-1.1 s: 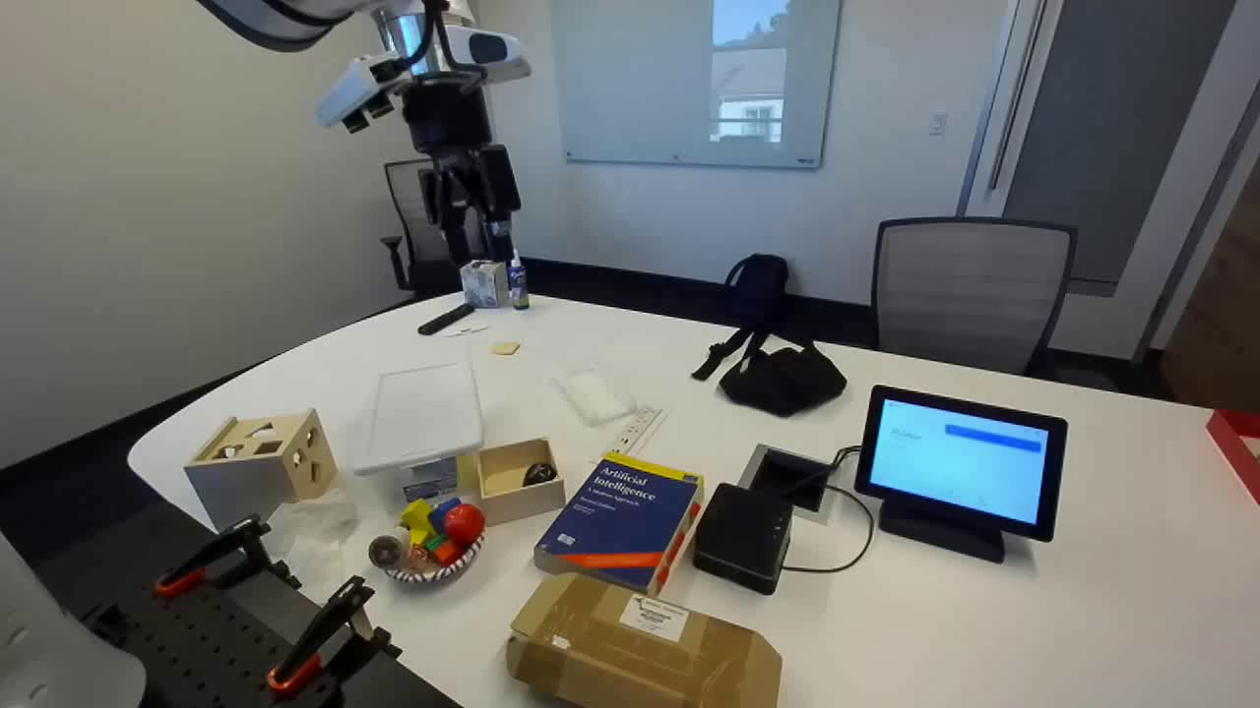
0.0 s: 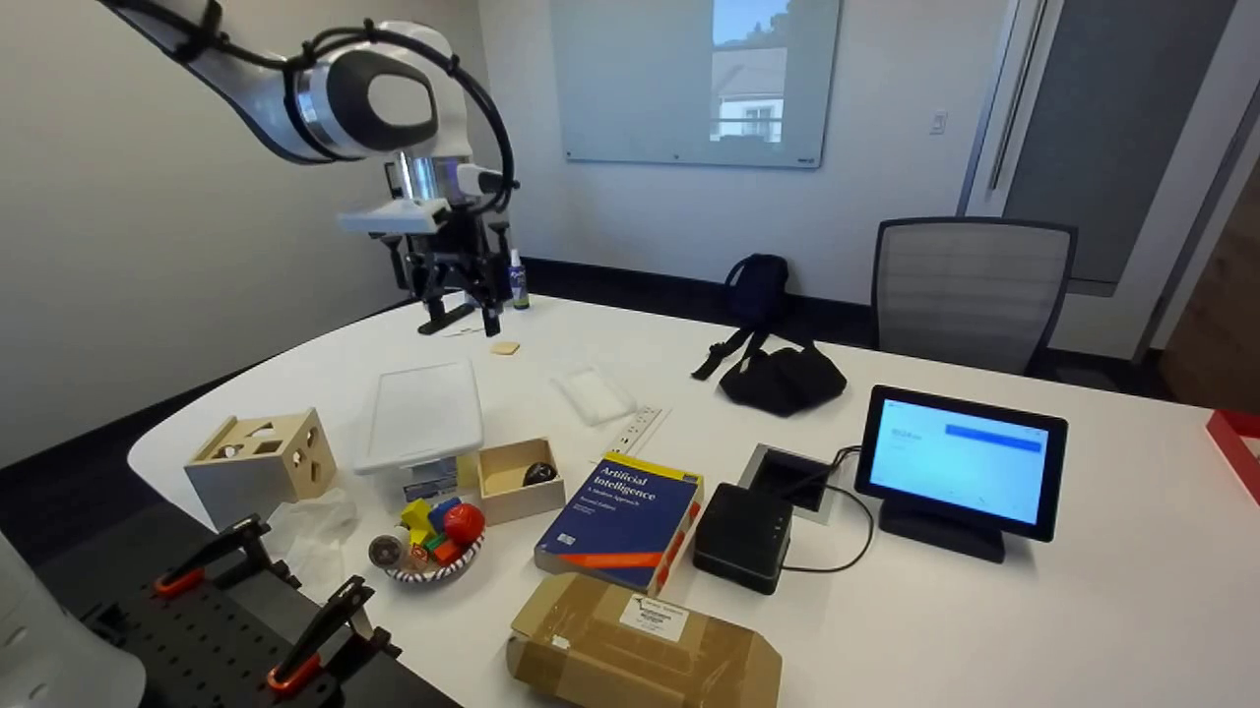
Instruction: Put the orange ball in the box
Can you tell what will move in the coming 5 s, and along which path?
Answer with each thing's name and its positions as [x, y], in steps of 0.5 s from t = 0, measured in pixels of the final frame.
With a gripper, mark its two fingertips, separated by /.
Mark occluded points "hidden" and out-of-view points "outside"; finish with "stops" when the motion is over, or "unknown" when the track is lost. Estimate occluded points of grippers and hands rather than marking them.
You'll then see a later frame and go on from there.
red-orange ball: [465, 523] [465, 523] [465, 523] [465, 523] [464, 523] [463, 523] [463, 523] [463, 523] [472, 505] [497, 459] [508, 443]
gripper: [493, 334]/[443, 329] [484, 402]/[436, 392] [484, 441]/[436, 428] [483, 487]/[436, 467] [488, 509]/[442, 486] [490, 517]/[445, 493] [483, 525]/[451, 508] [474, 521]/[461, 513] [480, 506]/[466, 499] [508, 455]/[495, 450] [523, 429]/[511, 425]

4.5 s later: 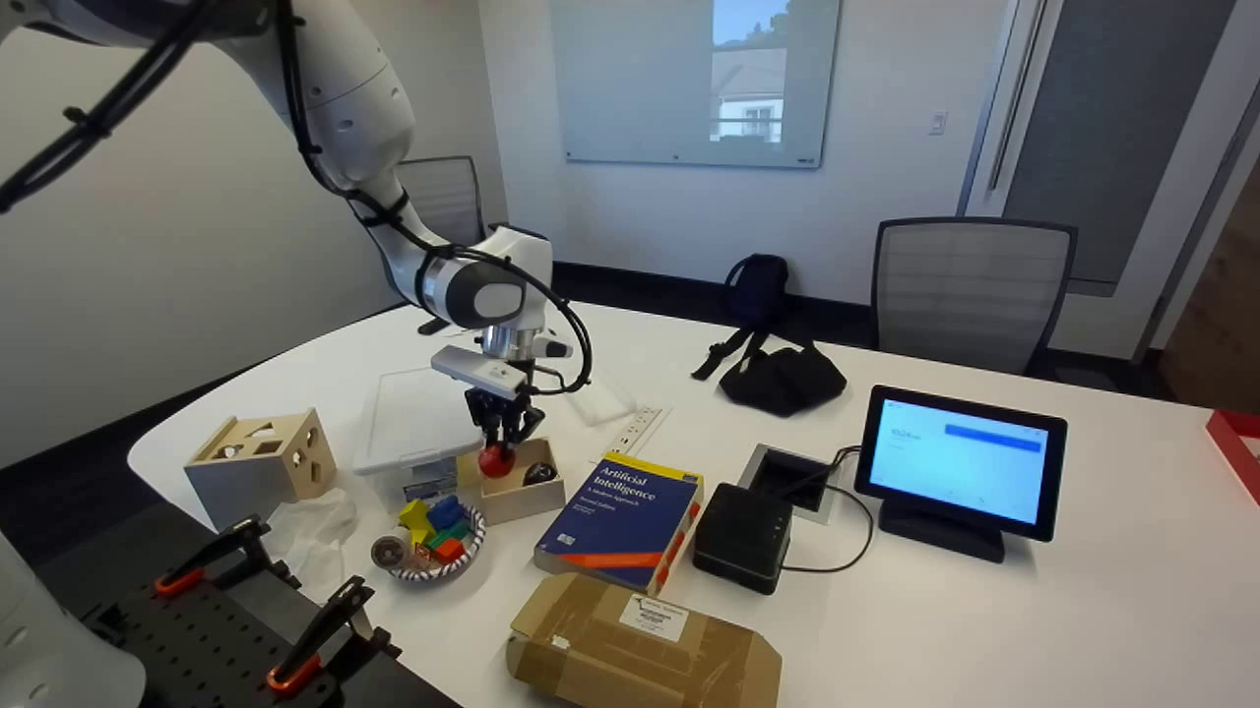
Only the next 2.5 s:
red-orange ball: [496, 460] [507, 444] [518, 429] [514, 469] stops
gripper: [507, 458]/[494, 453] [522, 431]/[510, 426] [527, 425]/[515, 422] [538, 427]/[506, 418] [545, 407]/[503, 399] [527, 348]/[483, 344]

